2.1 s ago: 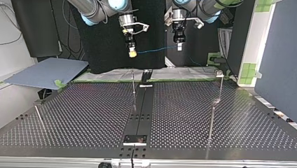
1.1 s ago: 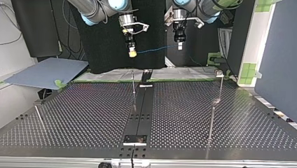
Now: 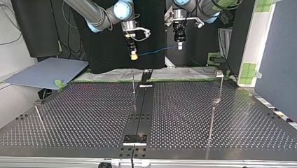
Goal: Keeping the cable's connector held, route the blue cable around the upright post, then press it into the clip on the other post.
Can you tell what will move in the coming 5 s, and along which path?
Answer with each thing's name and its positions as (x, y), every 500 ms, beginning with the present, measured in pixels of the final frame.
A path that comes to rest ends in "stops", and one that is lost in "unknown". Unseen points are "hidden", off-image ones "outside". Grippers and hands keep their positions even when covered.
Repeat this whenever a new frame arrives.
blue cable: (168, 48) (168, 48) (170, 52) (174, 62) (178, 75) (184, 84) (190, 92) (196, 99) (199, 107) (203, 115) (200, 116)
robot's left gripper: (179, 47) (179, 46) (180, 48) (183, 62) (189, 75) (202, 88) (221, 95) (233, 105) (247, 123) (246, 127) (235, 127)
robot's right gripper: (134, 56) (135, 54) (138, 63) (141, 70) (144, 79) (146, 88) (149, 97) (151, 105) (154, 109) (156, 112) (156, 110)

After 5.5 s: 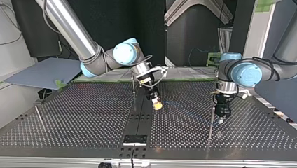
blue cable: (195, 116) (196, 116) (198, 117) (200, 117) (198, 116) (197, 115) (195, 115) (192, 114) (189, 114) (187, 113) (186, 113)
robot's left gripper: (220, 121) (222, 121) (213, 117) (213, 116) (214, 116) (214, 116) (216, 116) (216, 117) (218, 116) (221, 114) (222, 111)
robot's right gripper: (158, 104) (159, 96) (158, 88) (155, 80) (152, 74) (149, 65) (141, 53) (135, 55) (129, 60) (125, 57) (123, 51)

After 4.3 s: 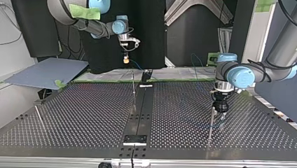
robot's left gripper: (219, 116) (222, 112) (223, 107) (217, 101) (218, 103) (213, 99) (216, 101) (219, 100) (223, 100) stops
robot's right gripper: (126, 60) (124, 54) (121, 47) (118, 48) (118, 48) (118, 48) (119, 48) stops

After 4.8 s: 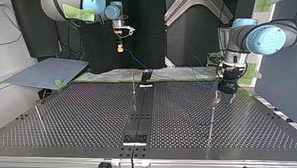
robot's left gripper: (224, 99) (222, 98) (234, 103) (240, 111) (233, 106) (220, 96) (217, 97) (219, 101) (221, 101) (225, 101) (225, 101)

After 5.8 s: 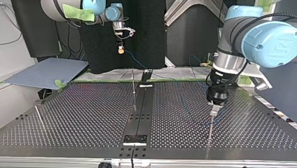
robot's left gripper: (212, 108) (200, 107) (183, 104) (182, 103) (188, 106) (188, 107) (188, 107) (188, 108) (187, 108) (186, 105) (184, 98)

